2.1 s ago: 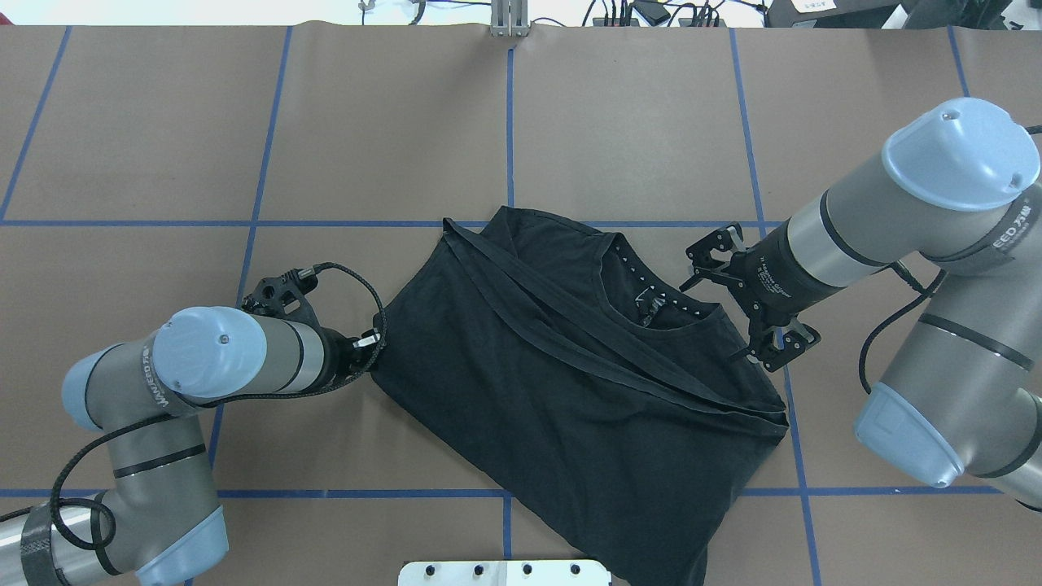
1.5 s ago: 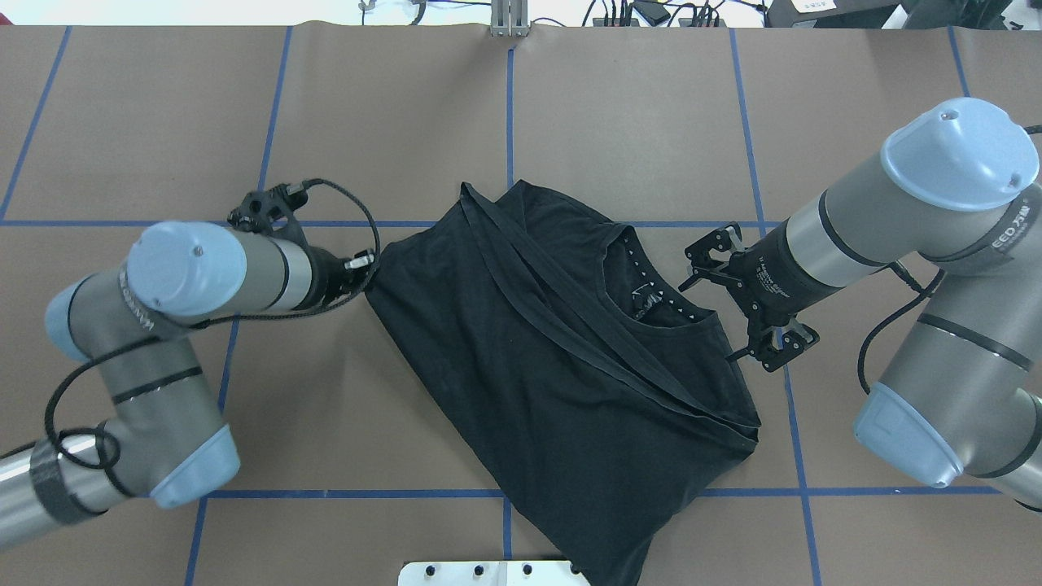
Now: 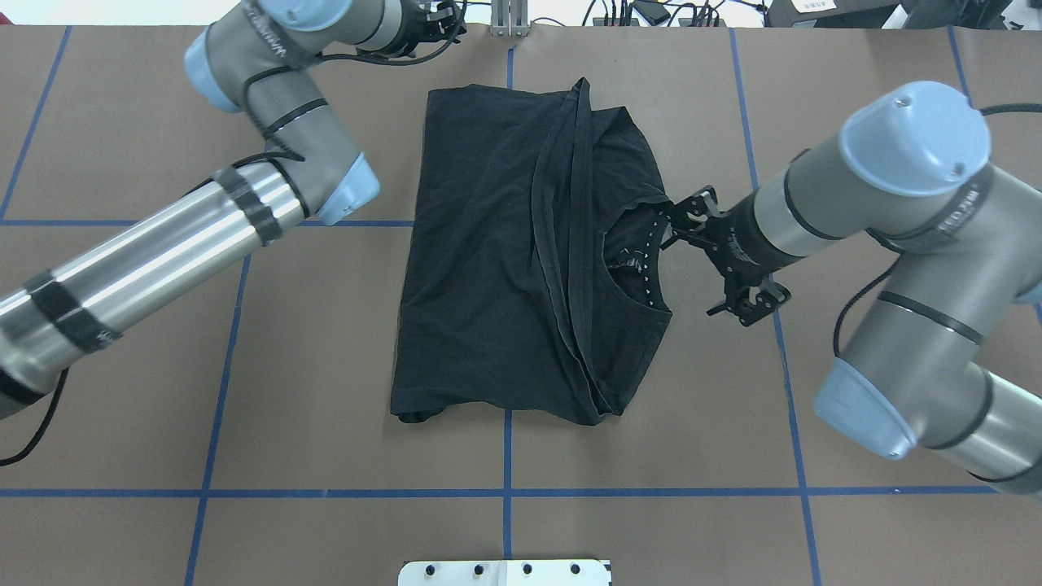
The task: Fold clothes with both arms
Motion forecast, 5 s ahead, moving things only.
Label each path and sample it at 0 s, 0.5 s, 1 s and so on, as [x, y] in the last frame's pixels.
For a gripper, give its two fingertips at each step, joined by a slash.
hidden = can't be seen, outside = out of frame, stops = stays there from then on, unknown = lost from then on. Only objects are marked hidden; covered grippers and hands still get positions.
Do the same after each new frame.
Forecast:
robot's left gripper: [411, 54]/[450, 42] [297, 134]/[350, 120] [236, 180]/[289, 168] [215, 196]/[267, 183] stops
robot's right gripper: [666, 249]/[709, 308] [590, 209]/[641, 251] [539, 213]/[593, 227] [529, 248]/[565, 238] [529, 244]/[559, 229] [534, 247]/[558, 234] [541, 246]/[556, 237] [554, 233]/[555, 233] [595, 265]/[595, 265] [616, 252]/[621, 250] [588, 246]/[638, 229]

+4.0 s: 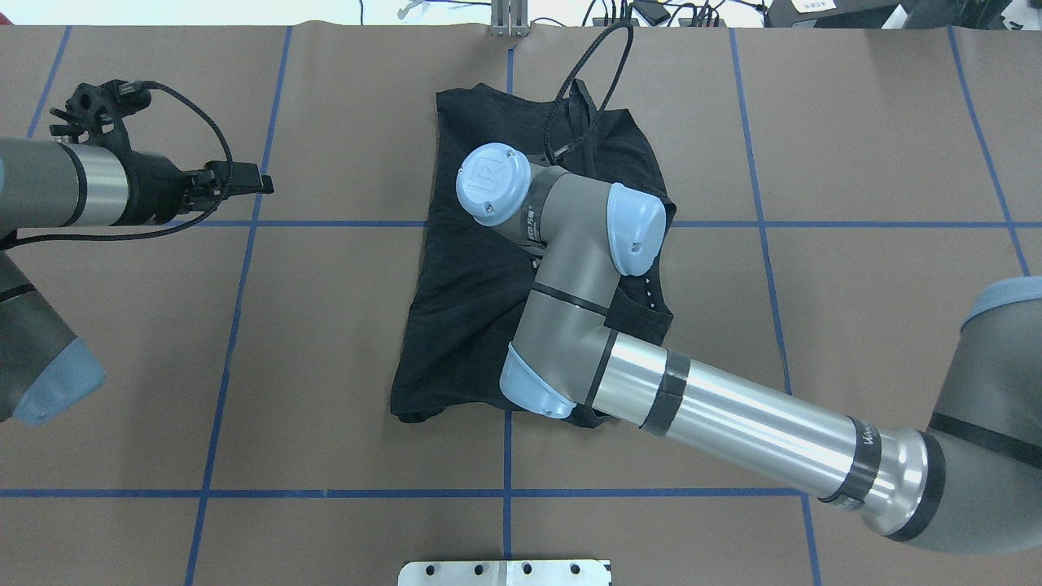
robot's right gripper: [594, 264]/[594, 264] [617, 252]/[620, 251] [590, 246]/[638, 230] [577, 311]/[638, 297] [572, 361]/[633, 361] [560, 365]/[614, 374] [587, 372]/[588, 372] [602, 373]/[603, 374] [627, 389]/[628, 389] [613, 383]/[648, 396] [591, 336]/[642, 380]

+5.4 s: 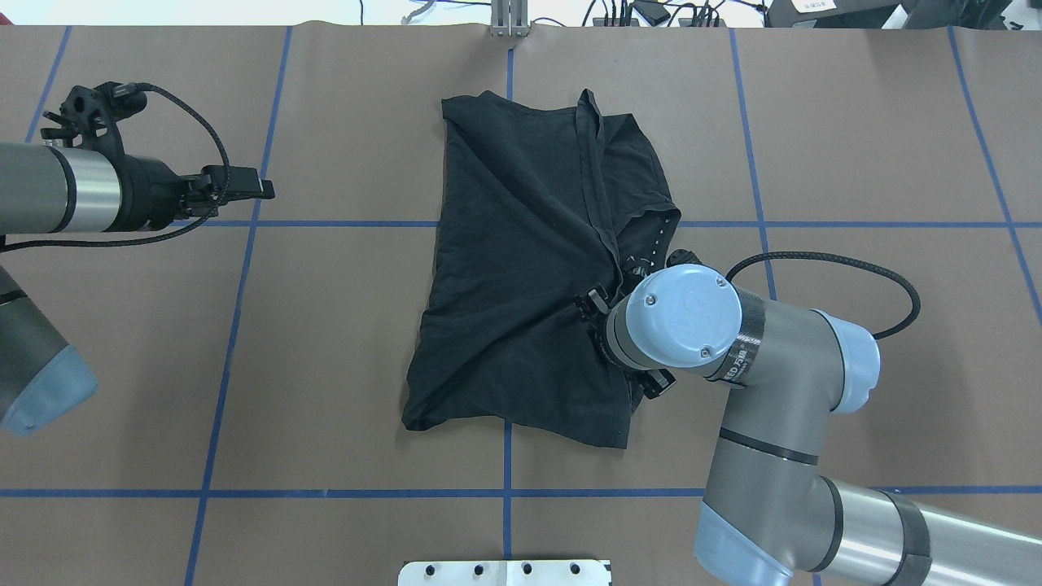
robot's right gripper: [590, 320]/[632, 372] [587, 317]/[632, 365] [583, 316]/[628, 365] [566, 270]/[623, 299] [569, 180]/[628, 191] [580, 90]/[632, 101] [579, 72]/[623, 82] [577, 91]/[613, 96] [582, 100]/[608, 104] [595, 104]/[595, 104] [614, 79]/[614, 79]

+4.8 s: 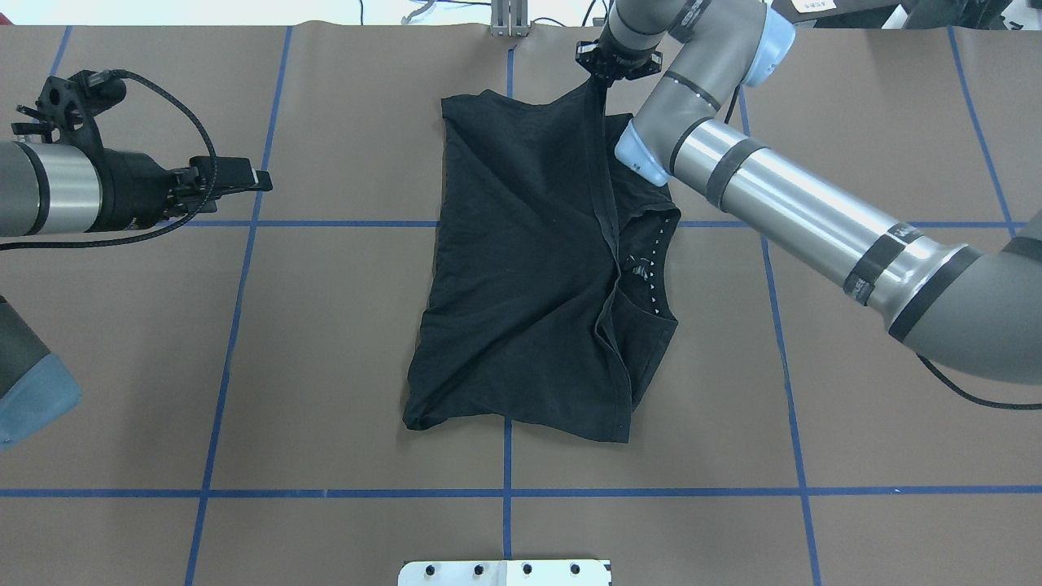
black T-shirt: [544, 265] [549, 259] [558, 253] stops
robot's left gripper: [217, 202]/[268, 182] [216, 202]/[267, 183] [215, 202]/[267, 183] [215, 202]/[267, 183] [217, 204]/[269, 185] [248, 207]/[299, 188] [279, 216]/[330, 199] [285, 218]/[336, 201] [284, 218]/[335, 199] [285, 216]/[335, 197] [277, 220]/[327, 199]
robot's right gripper: [606, 84]/[607, 84] [626, 88]/[626, 88] [646, 96]/[646, 96] [660, 88]/[677, 88] [620, 77]/[671, 80] [590, 97]/[639, 120] [631, 135]/[679, 170] [621, 183]/[673, 211] [616, 218]/[673, 235] [625, 251]/[685, 253] [629, 265]/[689, 262]

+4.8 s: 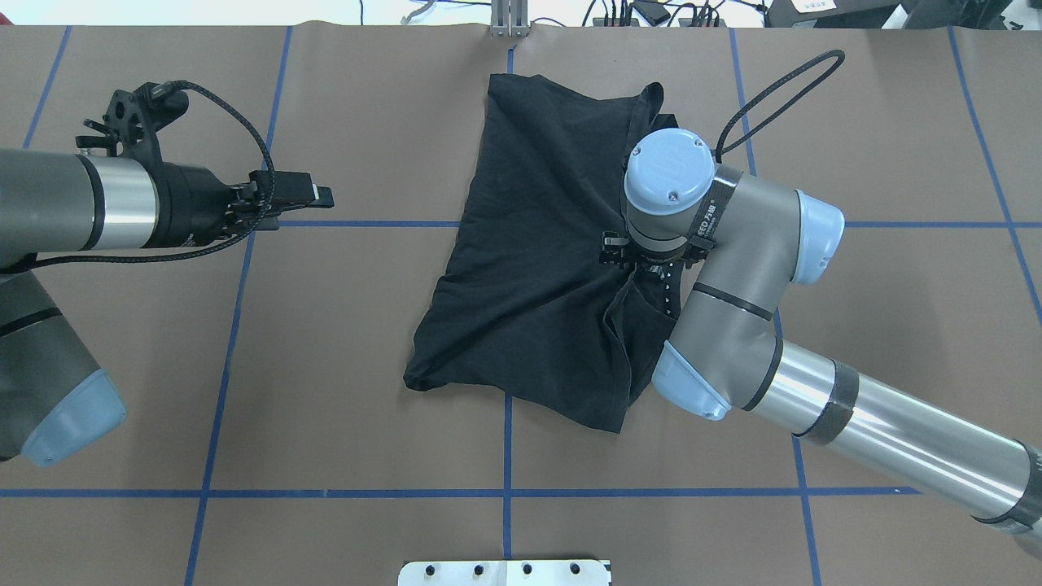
robot's left gripper: [279, 219]/[330, 199] [276, 220]/[326, 199] [273, 221]/[324, 200] [268, 223]/[319, 201] [263, 226]/[313, 204] [262, 226]/[312, 204] [262, 225]/[312, 204] [262, 225]/[312, 204] [267, 229]/[318, 208] [301, 223]/[356, 201] [307, 225]/[364, 202]
robot's right gripper: [625, 264]/[685, 263] [635, 265]/[695, 260] [652, 242]/[711, 234] [675, 208]/[733, 198] [659, 151]/[718, 142] [625, 136]/[681, 131] [657, 152]/[711, 144] [698, 151]/[754, 140] [703, 163]/[765, 166] [669, 214]/[721, 253] [617, 273]/[641, 333]

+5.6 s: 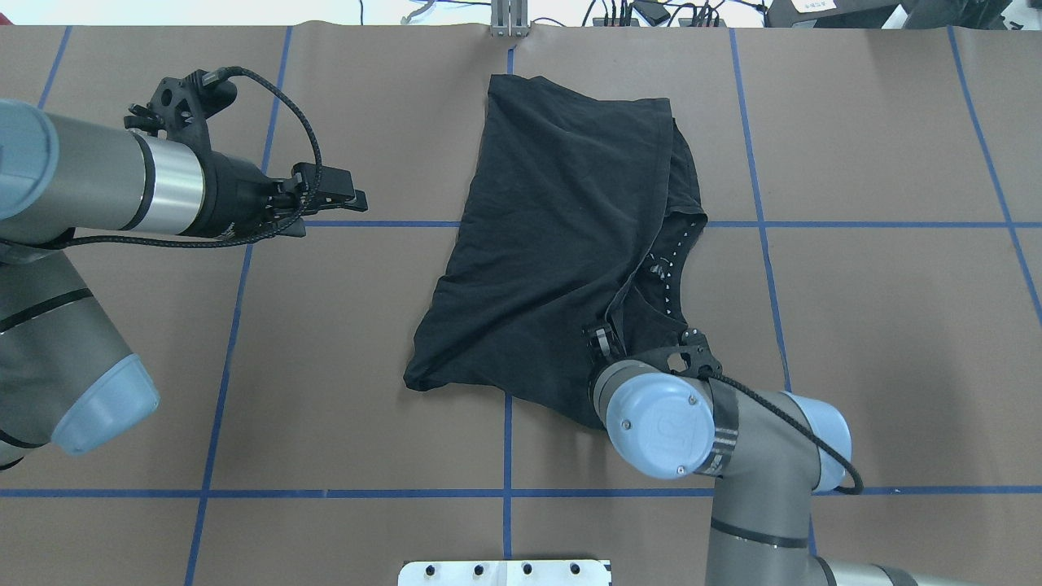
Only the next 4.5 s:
black T-shirt: [565, 251] [565, 251] [565, 251] [565, 251] [565, 251] [565, 251] [565, 251] [565, 251] [569, 258] [587, 272]
robot's right gripper: [596, 345]/[614, 401] [612, 373]/[638, 424] [618, 350]/[645, 397] [614, 356]/[641, 402] [615, 365]/[640, 406] [616, 368]/[638, 403] [617, 366]/[633, 393] [621, 378]/[623, 380] [637, 381]/[638, 383] [673, 387]/[675, 389]

